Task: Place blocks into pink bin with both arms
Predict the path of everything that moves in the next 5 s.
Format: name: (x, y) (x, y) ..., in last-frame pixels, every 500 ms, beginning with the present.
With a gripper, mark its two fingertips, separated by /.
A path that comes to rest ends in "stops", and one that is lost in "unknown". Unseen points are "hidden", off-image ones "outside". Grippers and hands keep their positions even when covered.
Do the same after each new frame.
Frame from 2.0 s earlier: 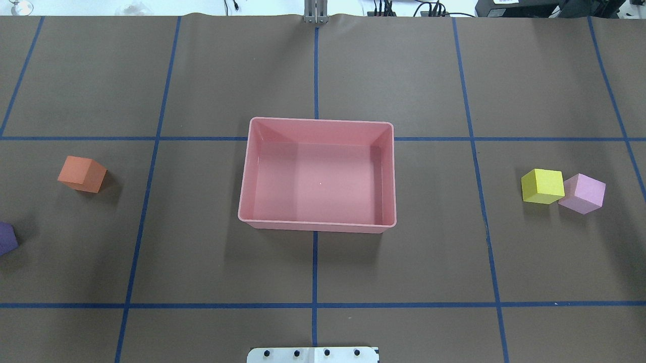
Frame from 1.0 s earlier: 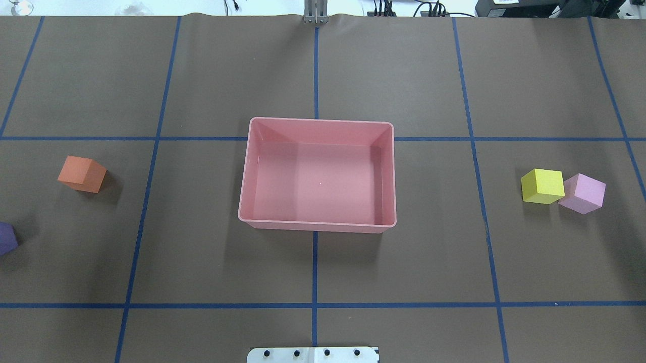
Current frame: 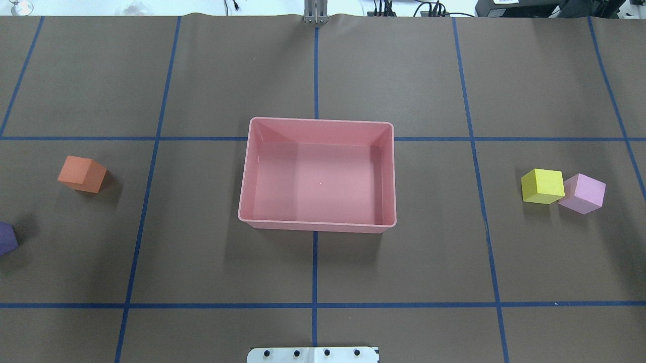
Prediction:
purple block: (1, 239) (1, 239) (1, 239) (1, 239) (1, 239) (1, 239) (1, 239) (1, 239) (1, 238) (2, 218) (35, 170)
robot's left gripper: outside outside outside outside outside outside outside outside/(1, 231) outside/(8, 235) outside/(2, 228) (20, 175)/(46, 165)

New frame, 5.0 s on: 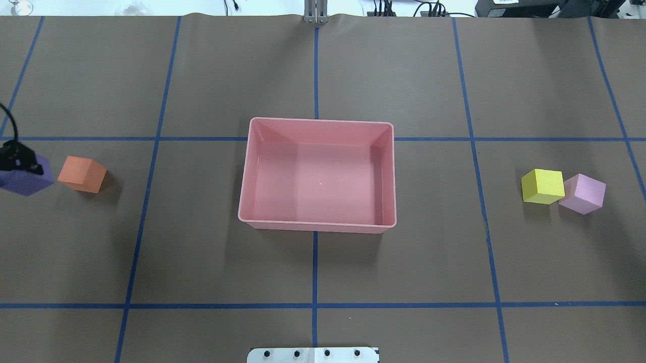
purple block: (26, 174) (122, 136) (249, 144) (272, 151) (294, 157) (295, 158) (295, 158) (299, 162) (320, 172) (332, 183) (342, 194)
yellow block: (543, 187) (543, 187) (543, 187) (543, 187) (543, 187) (543, 187) (543, 187) (543, 187) (541, 187) (536, 168) (531, 144)
robot's left gripper: (13, 182)/(39, 172) (109, 141)/(134, 127) (237, 149)/(261, 134) (276, 159)/(299, 144) (279, 161)/(302, 145) (280, 162)/(302, 147) (280, 162)/(302, 147) (284, 166)/(306, 151) (306, 175)/(327, 160) (307, 182)/(344, 160) (288, 154)/(329, 136)
robot's right gripper: outside outside (617, 137)/outside (567, 145)/(604, 149) (538, 161)/(574, 161) (528, 174)/(563, 172) (530, 179)/(564, 177) (524, 187)/(558, 184) (522, 188)/(555, 186) (524, 187)/(547, 186) (522, 160)/(546, 161)

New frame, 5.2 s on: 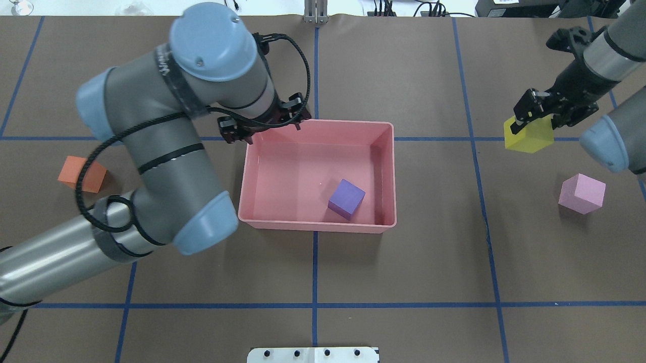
yellow block: (529, 133) (465, 133) (401, 132) (357, 138) (337, 150) (319, 161) (313, 172) (311, 179) (304, 181) (297, 179) (297, 178)
orange block: (83, 174) (83, 174) (83, 174) (83, 174) (83, 174) (83, 174) (83, 174) (83, 174) (83, 174) (85, 171) (113, 152)
robot's left gripper: (249, 138)/(293, 125) (125, 118)/(170, 118) (54, 133)/(95, 142) (44, 149)/(82, 156) (54, 151)/(91, 154) (60, 157)/(96, 159) (62, 162)/(98, 165) (64, 168)/(100, 171) (70, 171)/(98, 174) (73, 168)/(97, 170) (94, 149)/(120, 148)
robot's right gripper: (512, 131)/(537, 134) (458, 99)/(486, 105) (383, 118)/(412, 123) (335, 138)/(364, 141) (312, 147)/(340, 151) (305, 160)/(332, 163) (299, 169)/(327, 172) (297, 178)/(325, 180) (289, 178)/(324, 183) (282, 159)/(323, 169) (348, 135)/(391, 143)

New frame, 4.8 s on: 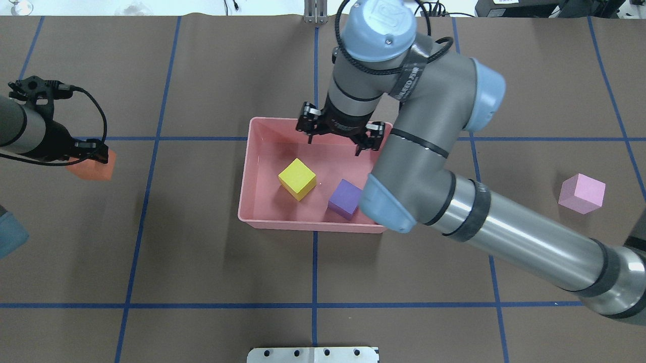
orange block: (91, 162) (150, 135) (240, 130) (300, 187) (310, 214) (312, 213) (311, 211) (317, 208) (323, 204) (313, 203) (311, 203)
robot's left gripper: (80, 159)/(105, 159) (135, 133)/(163, 127) (227, 132)/(255, 118) (285, 189)/(312, 176) (295, 213)/(321, 202) (298, 212)/(324, 201) (297, 210)/(323, 200) (297, 210)/(323, 200) (290, 211)/(331, 198) (291, 205)/(334, 191) (290, 203)/(334, 189)
robot's right gripper: (311, 142)/(354, 153) (423, 124)/(466, 124) (520, 134)/(556, 118) (569, 160)/(595, 137) (587, 178)/(604, 153) (590, 184)/(606, 160) (588, 188)/(603, 164) (578, 198)/(592, 175) (576, 204)/(590, 181) stops

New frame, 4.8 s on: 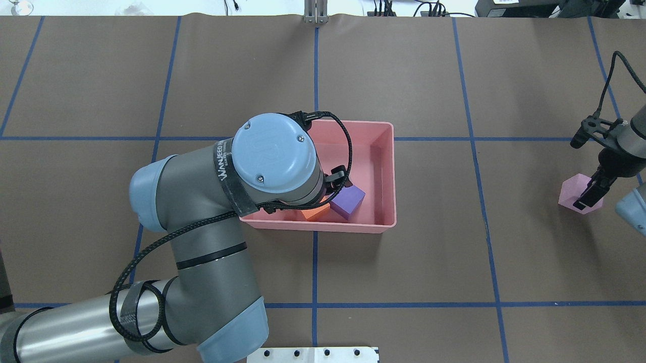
pink block: (582, 194) (576, 189) (579, 162) (520, 135) (441, 129) (360, 165) (338, 179) (338, 170) (346, 156) stops
robot's left gripper: (290, 203)/(334, 189) (291, 201)/(335, 187) (282, 173)/(327, 159) (225, 140)/(272, 134) (132, 129)/(180, 131) (63, 121)/(110, 129) (41, 119)/(88, 128) (36, 122)/(83, 131) outside/(25, 125) outside outside
robot's right gripper: (578, 207)/(592, 184) (575, 200)/(584, 185) (577, 171)/(588, 158) (539, 127)/(555, 119) (424, 129)/(447, 128) (337, 172)/(364, 171) (332, 177)/(359, 177) (332, 154)/(374, 156) (402, 109)/(442, 112) (539, 101)/(574, 92) (640, 119)/outside

